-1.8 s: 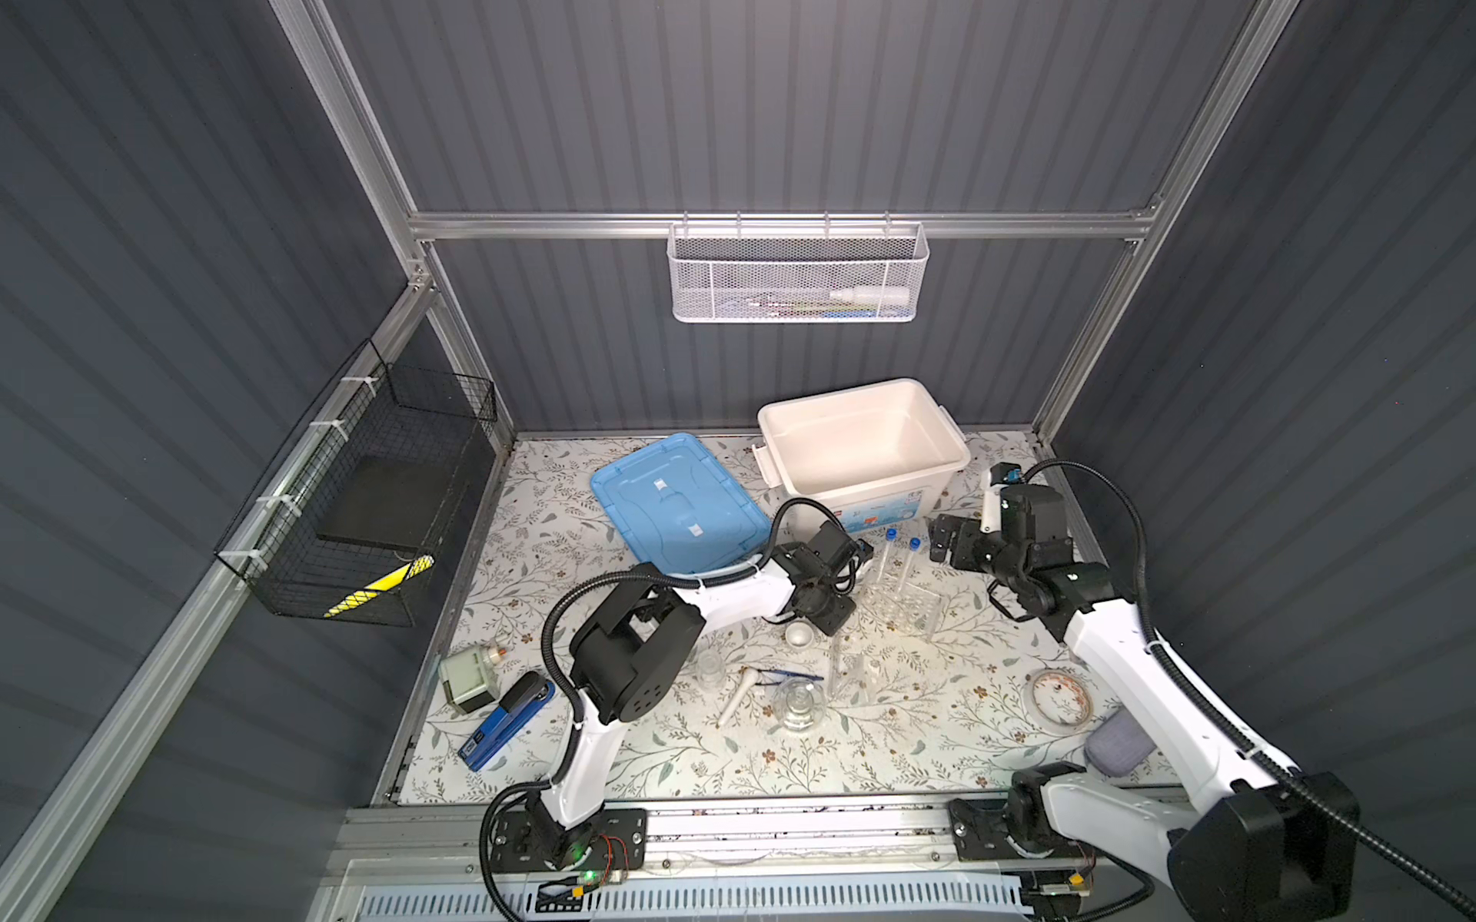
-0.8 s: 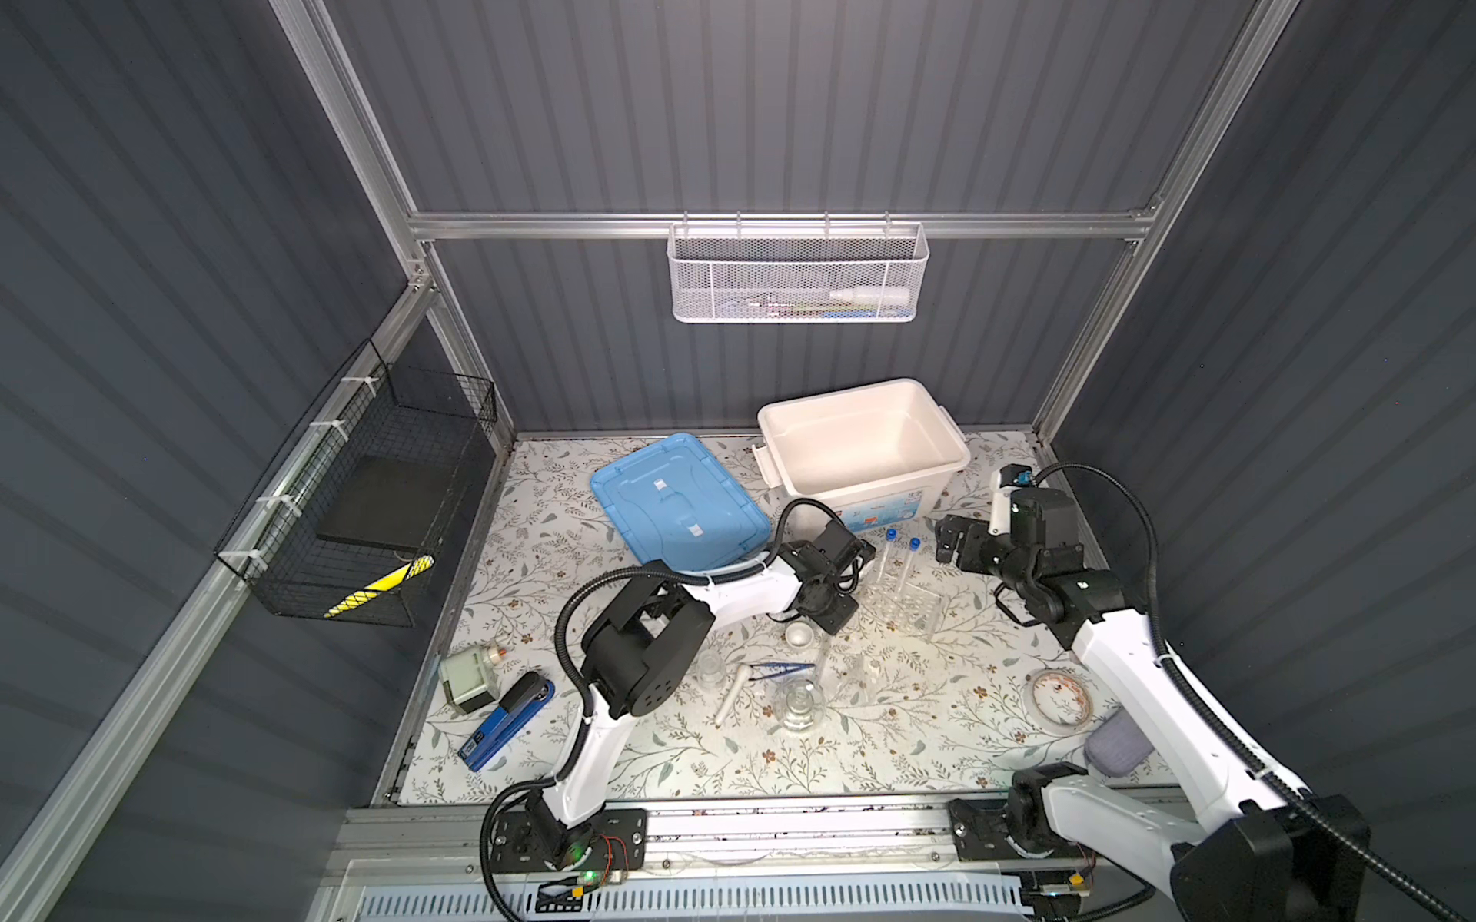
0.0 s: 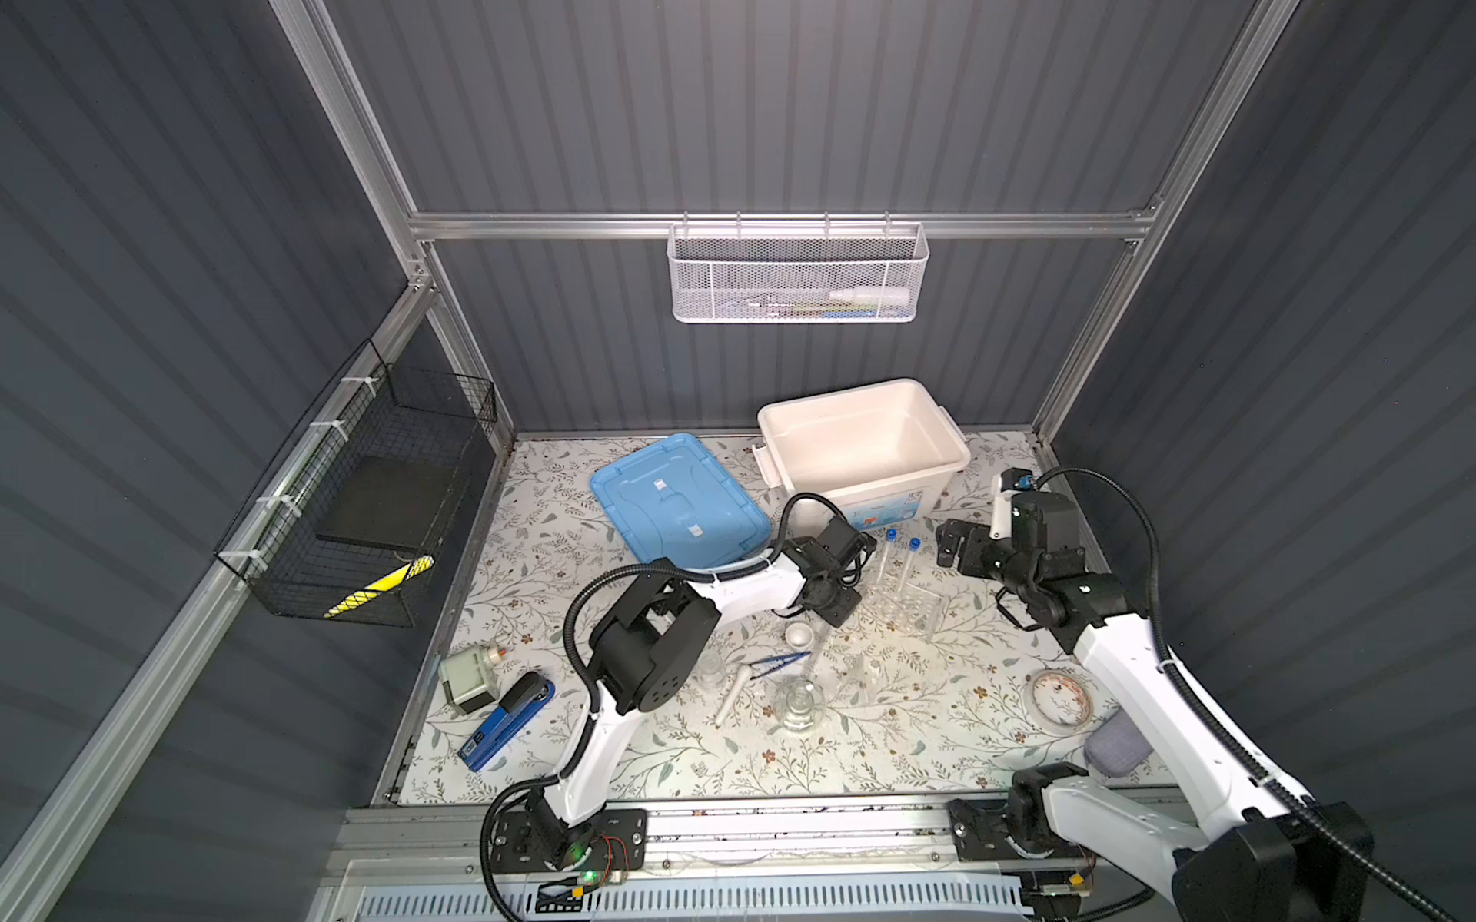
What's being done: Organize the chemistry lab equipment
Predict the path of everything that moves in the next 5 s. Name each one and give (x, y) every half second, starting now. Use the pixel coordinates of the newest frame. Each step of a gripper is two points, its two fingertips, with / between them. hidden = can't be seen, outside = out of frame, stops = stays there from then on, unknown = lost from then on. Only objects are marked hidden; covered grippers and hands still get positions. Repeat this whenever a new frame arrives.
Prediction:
robot's left gripper: (833, 598)/(847, 609) (824, 599)/(846, 616) (818, 607)/(839, 623) (817, 616)/(836, 630) (813, 623)/(830, 636) (816, 626)/(829, 636) (823, 628)/(834, 635) stops

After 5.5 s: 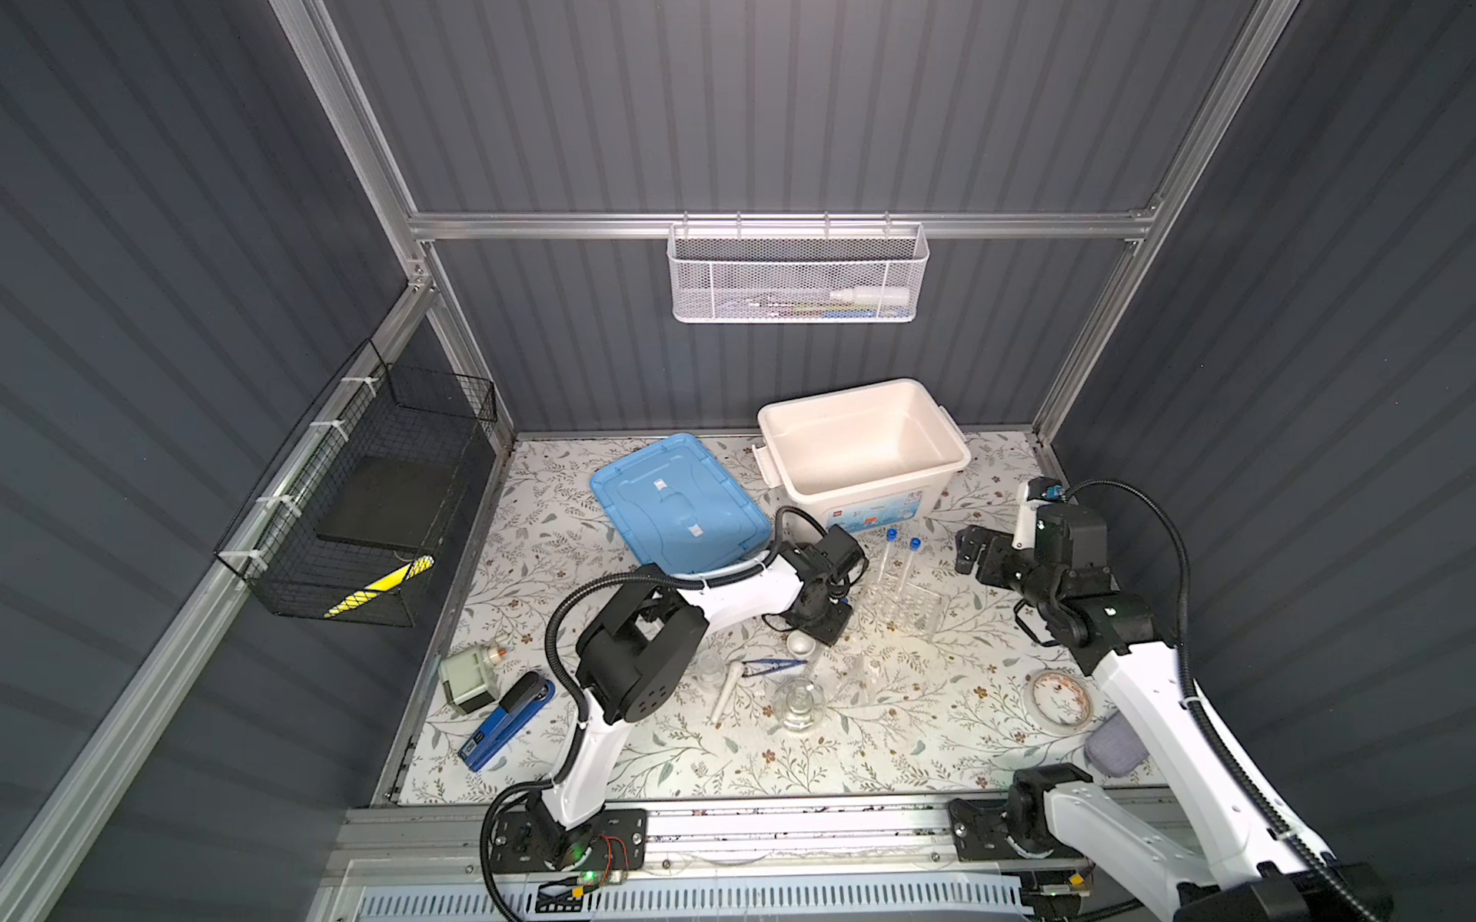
clear test tube with blue cap: (816, 652) (816, 652) (816, 652) (816, 652) (816, 652) (809, 650) (811, 643) (814, 626) (818, 601) (823, 582) (825, 577)
robot's left gripper: (818, 627)/(837, 637) (820, 630)/(832, 636) (821, 630)/(832, 636) (823, 628)/(833, 633) (822, 628)/(834, 634) (824, 630)/(831, 633) (823, 625)/(830, 629) (828, 601)/(835, 604) (830, 574)/(838, 578) (827, 557)/(836, 561) (827, 554)/(836, 559)
robot's right gripper: (960, 536)/(1021, 549) (962, 535)/(1023, 549) (963, 535)/(1024, 549) (965, 535)/(1026, 549) (965, 535)/(1026, 549) (966, 537)/(1027, 552) (967, 538)/(1027, 552) (950, 541)/(1004, 552) (921, 546)/(959, 555) (882, 528)/(913, 536) (856, 519)/(885, 527)

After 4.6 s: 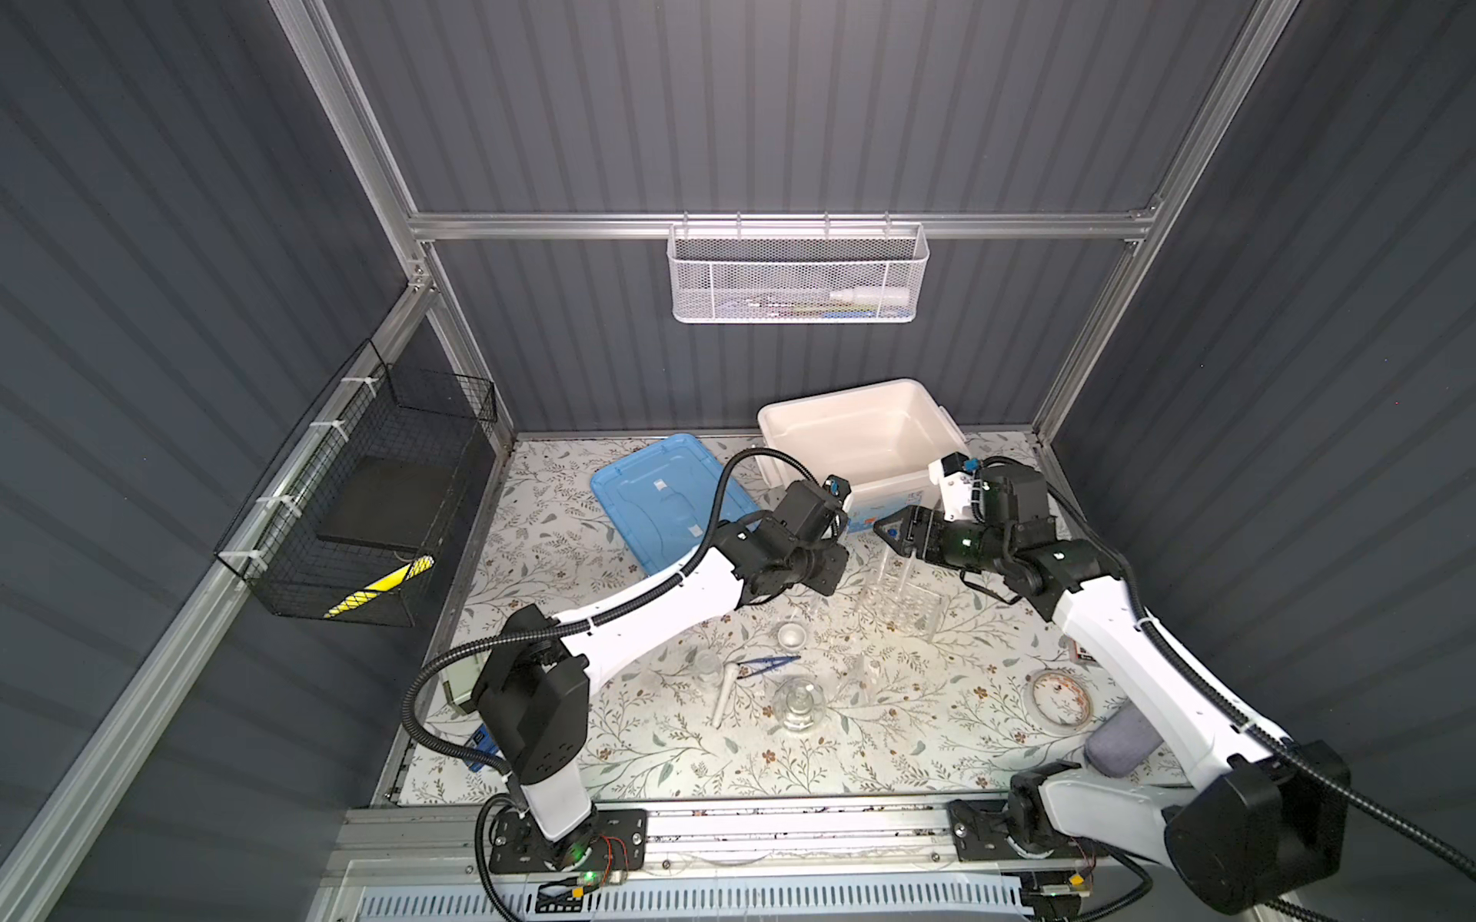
clear test tube with blue cap: (823, 579) (826, 576) (833, 572) (841, 562) (853, 549) (854, 548) (846, 545) (834, 525) (832, 510) stops
robot's left gripper: (828, 554)/(837, 558) (826, 555)/(836, 561) (799, 574)/(825, 586) (809, 590)/(832, 600) (816, 593)/(827, 598) (815, 596)/(820, 599) (810, 593)/(816, 596) (814, 555)/(819, 558) (812, 546)/(817, 549) stops
robot's right gripper: (875, 526)/(905, 535) (857, 519)/(886, 528) (877, 518)/(911, 527) (900, 521)/(938, 532) (911, 524)/(950, 536) (917, 526)/(956, 538) (914, 527)/(951, 538) (903, 525)/(936, 536) (875, 494)/(903, 503) (850, 480)/(874, 490) (842, 478)/(858, 486)

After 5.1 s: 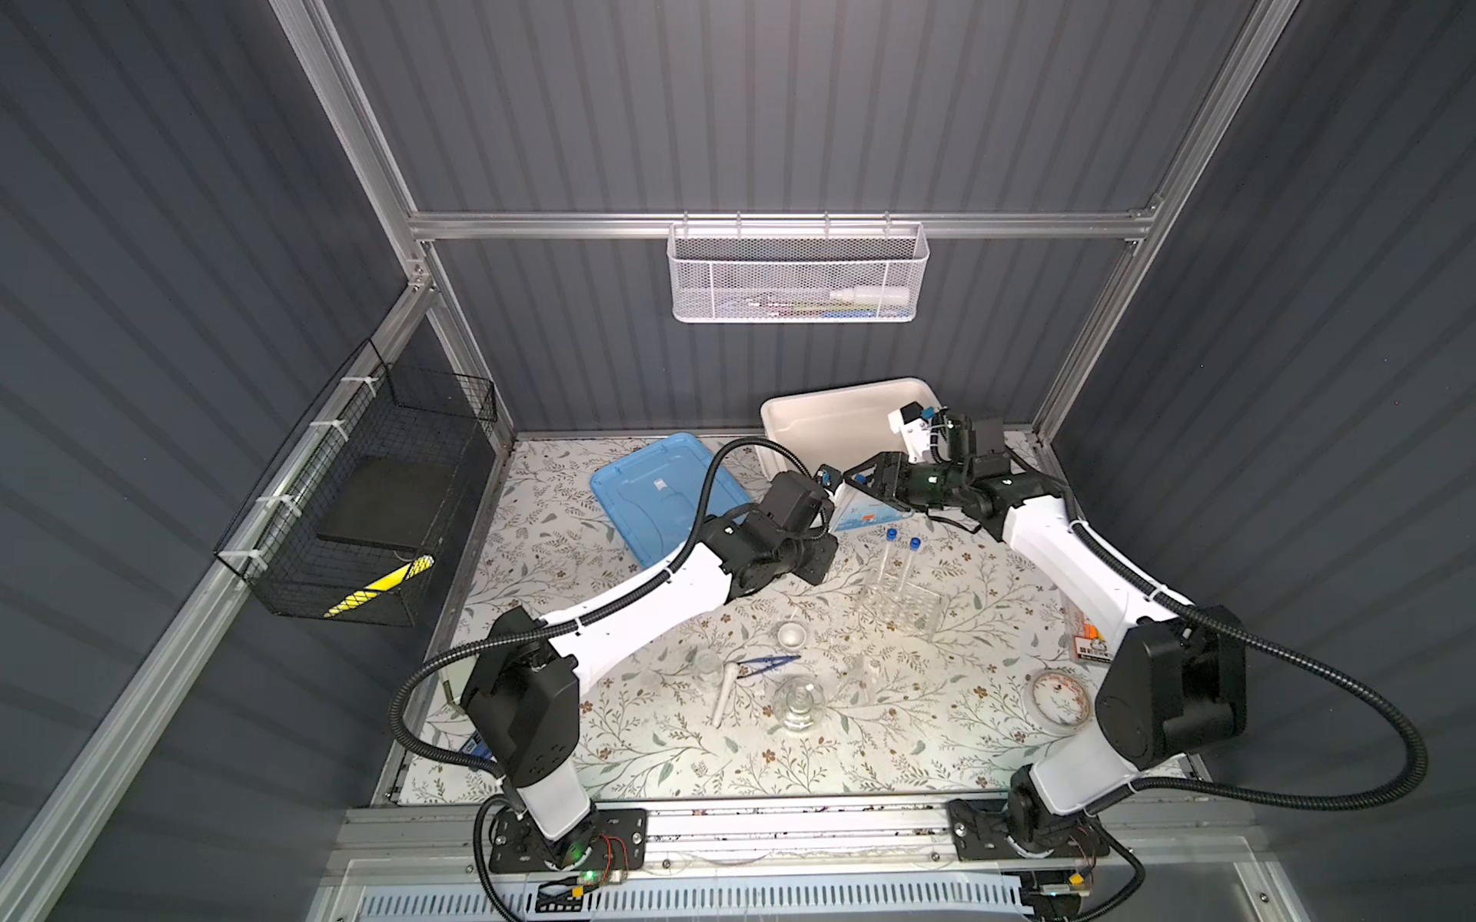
clear test tube with blue cap: (842, 505) (842, 505) (844, 507) (849, 505) (881, 494) (947, 528) (958, 577) (944, 580) (939, 582) stops
robot's left gripper: (821, 543)/(827, 546) (823, 543)/(828, 547) (825, 544)/(831, 547) (796, 538)/(840, 563) (748, 527)/(805, 552) (719, 528)/(776, 545) (721, 532)/(777, 548) stops
robot's right gripper: (843, 478)/(856, 485) (841, 480)/(853, 486) (841, 482)/(846, 485) (845, 479)/(850, 481) (882, 452)/(889, 454) (979, 482)/(990, 483) (958, 544)/(970, 545) (941, 531)/(953, 531) stops

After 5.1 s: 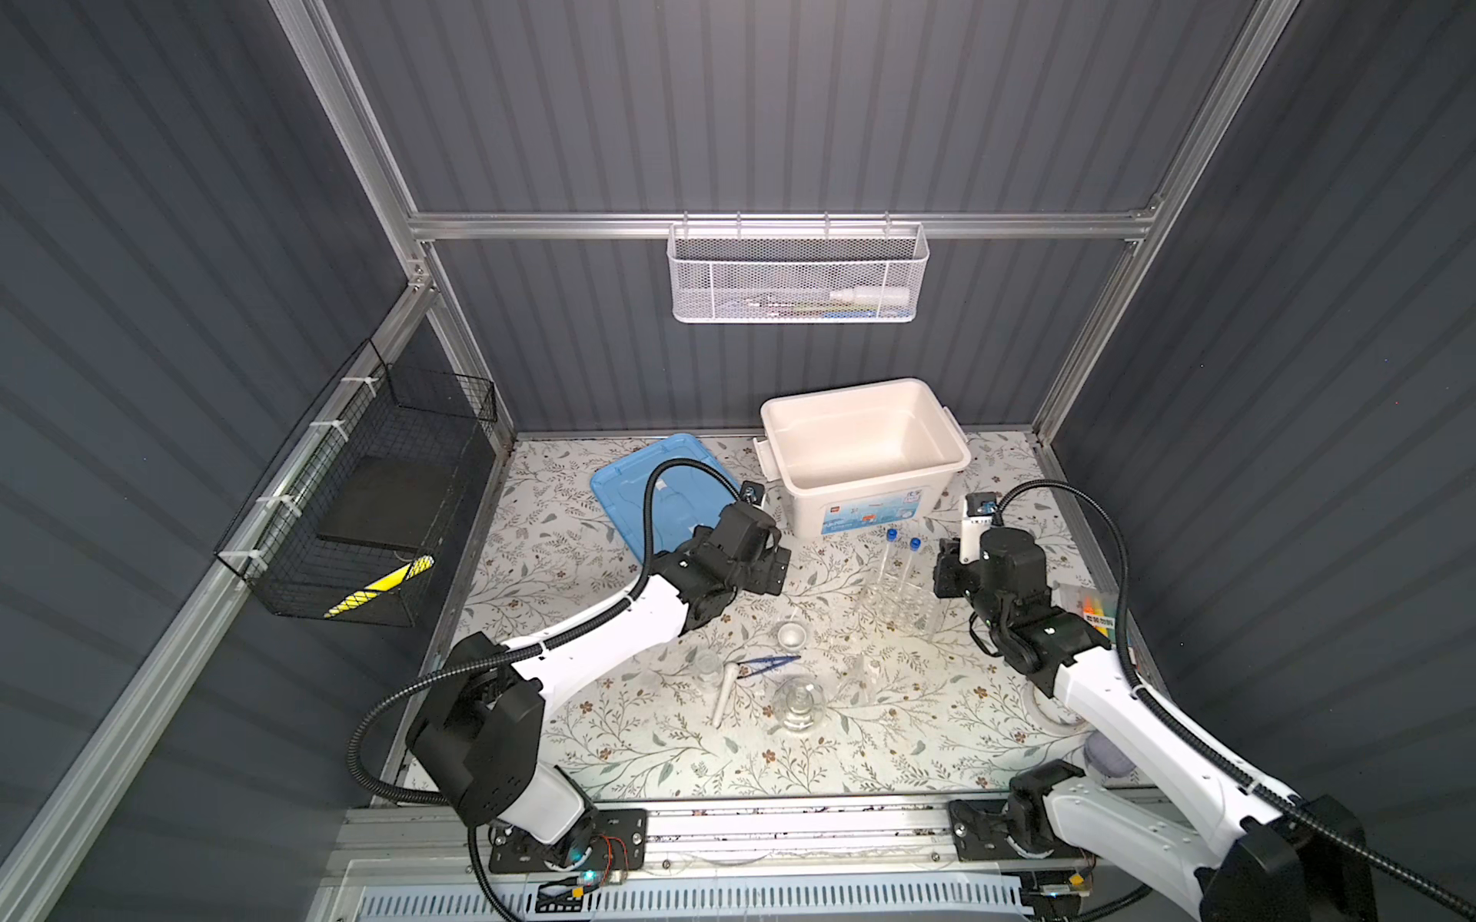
robot's left gripper: (723, 541)/(779, 557) (723, 542)/(779, 558) (723, 543)/(779, 559) (722, 544)/(778, 560) (704, 555)/(760, 570) (683, 554)/(741, 564) (664, 556)/(722, 562) (651, 559)/(710, 563) stops
robot's right gripper: (942, 542)/(954, 542) (938, 545)/(949, 544) (929, 547)/(945, 546) (916, 548)/(961, 545) (919, 542)/(980, 539) (904, 543)/(964, 526) (829, 635)/(862, 594) (810, 696)/(826, 657) (795, 702)/(809, 668) (795, 709)/(806, 680) (795, 707)/(802, 687)

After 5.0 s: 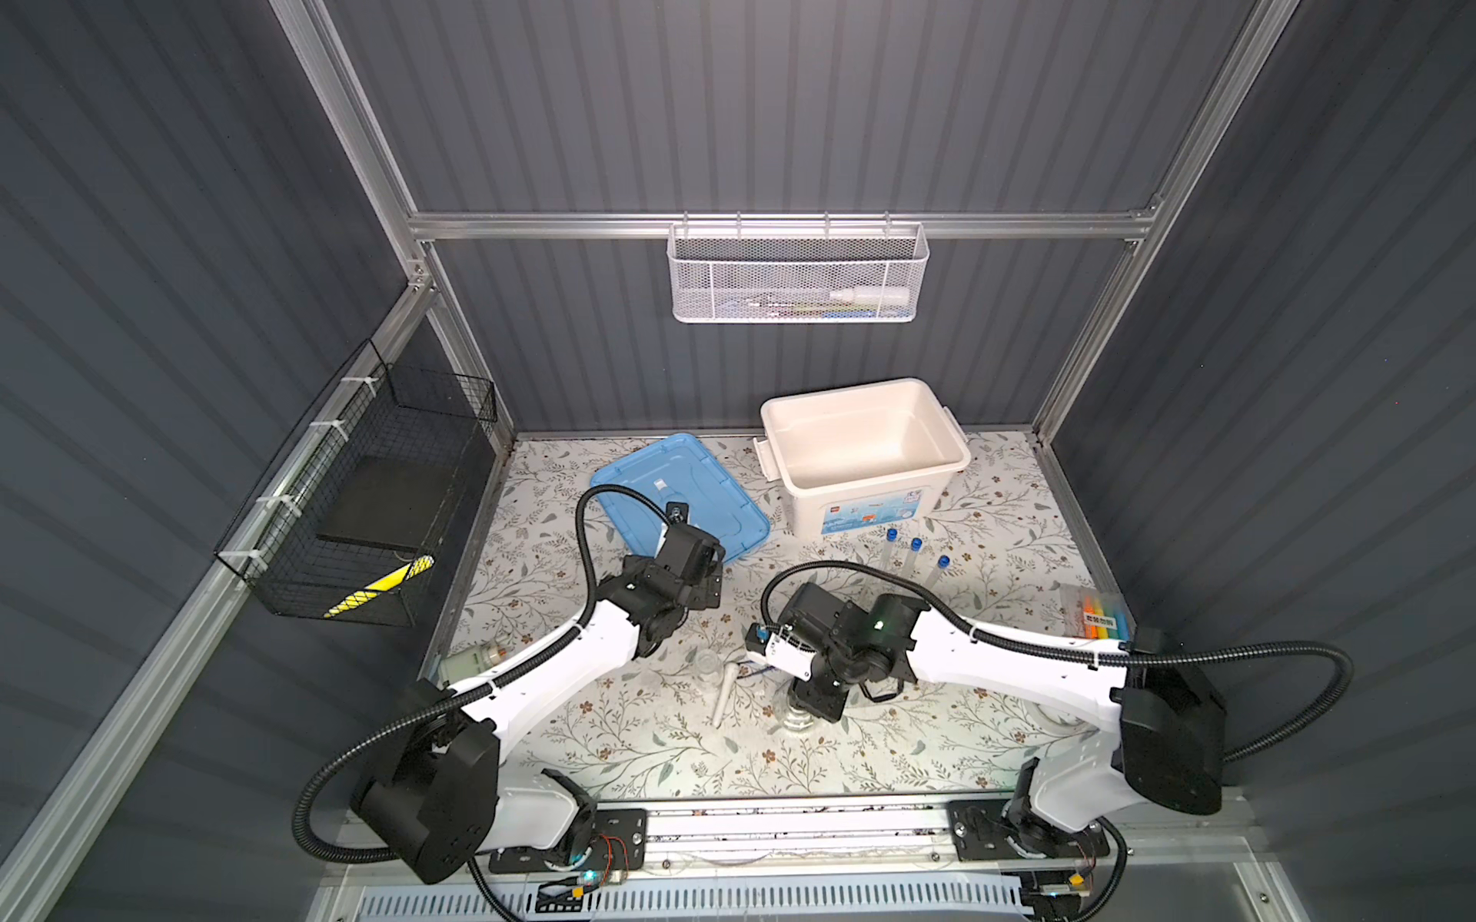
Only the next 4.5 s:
clear glass flask: (798, 703) (798, 703) (798, 703) (798, 697) (804, 660) (813, 603) (830, 517) (832, 456) (825, 441) (816, 449)
robot's left gripper: (647, 567)/(706, 571) (646, 567)/(705, 571) (645, 569)/(704, 572) (645, 569)/(704, 572) (646, 568)/(705, 571) (654, 558)/(712, 561) (667, 548)/(724, 553) (673, 549)/(730, 554) (686, 550)/(741, 558) (703, 541)/(757, 552)
robot's right gripper: (795, 707)/(802, 687) (797, 708)/(804, 687) (797, 703)/(802, 689) (797, 700)/(802, 686) (791, 678)/(797, 663) (814, 607)/(822, 594) (838, 517)/(849, 507) (837, 451)/(847, 444) (826, 431)/(836, 425) (816, 452)/(825, 446)

